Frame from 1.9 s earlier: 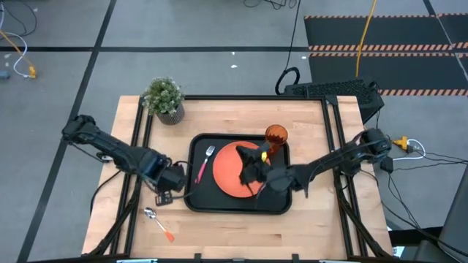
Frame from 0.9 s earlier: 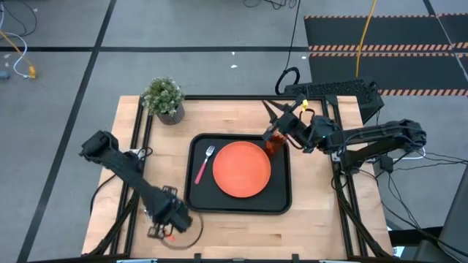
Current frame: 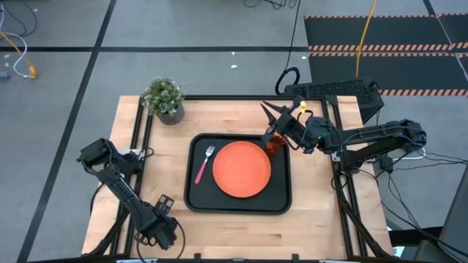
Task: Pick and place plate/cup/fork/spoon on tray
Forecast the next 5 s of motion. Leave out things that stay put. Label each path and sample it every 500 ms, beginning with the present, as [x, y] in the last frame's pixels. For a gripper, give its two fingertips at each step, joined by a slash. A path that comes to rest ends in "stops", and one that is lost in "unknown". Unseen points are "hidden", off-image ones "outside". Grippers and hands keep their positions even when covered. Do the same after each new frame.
spoon with orange handle: hidden hidden [163, 218] hidden [190, 183] [203, 174] [204, 176] [205, 178] [206, 177] [211, 167] [214, 165]
robot's left gripper: [160, 214]/[151, 226] [160, 220]/[156, 226] [159, 222]/[159, 222] [171, 200]/[171, 200] [185, 178]/[185, 178] [202, 169]/[202, 169] [207, 170]/[207, 170] [205, 176]/[205, 176] [209, 174]/[209, 174] [212, 163]/[211, 163] [213, 160]/[211, 160]
robot's right gripper: [262, 104]/[263, 102] [263, 104]/[265, 102] [263, 103]/[265, 101] [263, 102]/[265, 101] [262, 106]/[264, 105] [269, 118]/[270, 116] [271, 119]/[272, 117] stops

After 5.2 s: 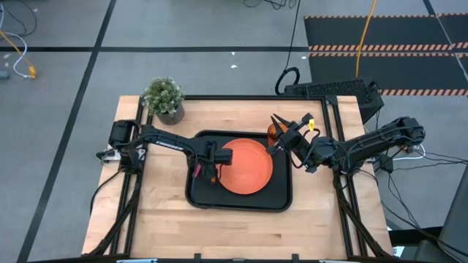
fork with pink handle: [204, 159] [204, 159] [204, 159] [206, 161] [210, 164] stops
robot's left gripper: [215, 158]/[211, 159] [213, 149]/[207, 150] [208, 143]/[203, 147] [211, 149]/[206, 153] [213, 148]/[209, 153] [215, 147]/[210, 151] [215, 143]/[210, 148] [212, 158]/[207, 162] [216, 156]/[210, 159] [216, 150]/[210, 154] [213, 154]/[209, 156]

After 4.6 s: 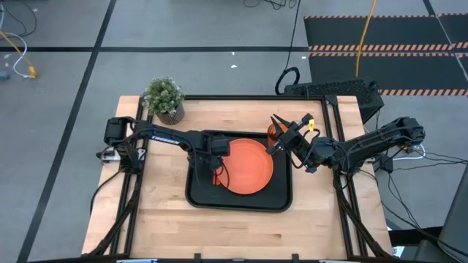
fork with pink handle: [213, 165] [209, 165] [206, 163] [205, 163] [205, 163] [205, 163] [205, 163] [205, 164] [204, 167] stops
robot's left gripper: [216, 150]/[211, 154] [209, 155]/[207, 156] [204, 152]/[204, 152] [211, 150]/[211, 150] [204, 153]/[203, 153] [205, 153]/[204, 154] [209, 152]/[209, 153] [207, 154]/[206, 155] [207, 159]/[206, 160] stops

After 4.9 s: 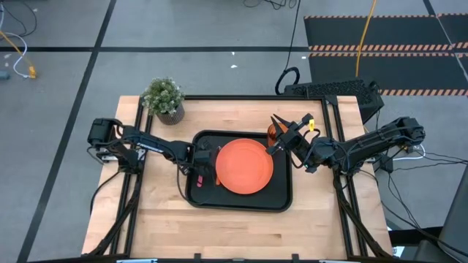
robot's left gripper: [204, 157]/[203, 158] [204, 157]/[203, 158] [203, 157]/[203, 158] [203, 157]/[202, 158] [207, 156]/[206, 157] [213, 153]/[212, 154] [217, 149]/[216, 149] [218, 155]/[217, 156] [218, 157]/[217, 157] [219, 157]/[217, 158] [220, 159]/[216, 163]

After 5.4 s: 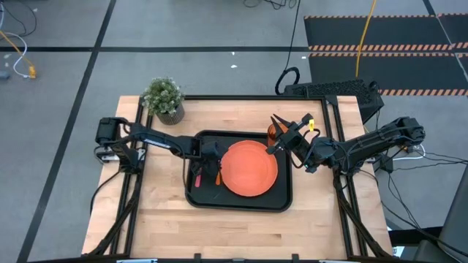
robot's left gripper: [221, 160]/[217, 164] [221, 159]/[217, 162] [218, 161]/[217, 162] [217, 160]/[216, 160] [217, 158]/[217, 158] [214, 156]/[214, 156] [212, 156]/[212, 156] [218, 158]/[218, 158] stops

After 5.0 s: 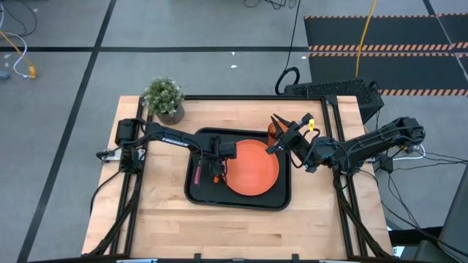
robot's left gripper: [220, 158]/[218, 158] [217, 158]/[215, 159] [213, 161]/[213, 161] [213, 162]/[213, 162] [212, 162]/[212, 162] [214, 160]/[214, 160] [211, 162]/[211, 162] [206, 164]/[206, 164] [208, 165]/[208, 165] [208, 160]/[207, 160] [212, 159]/[209, 160]

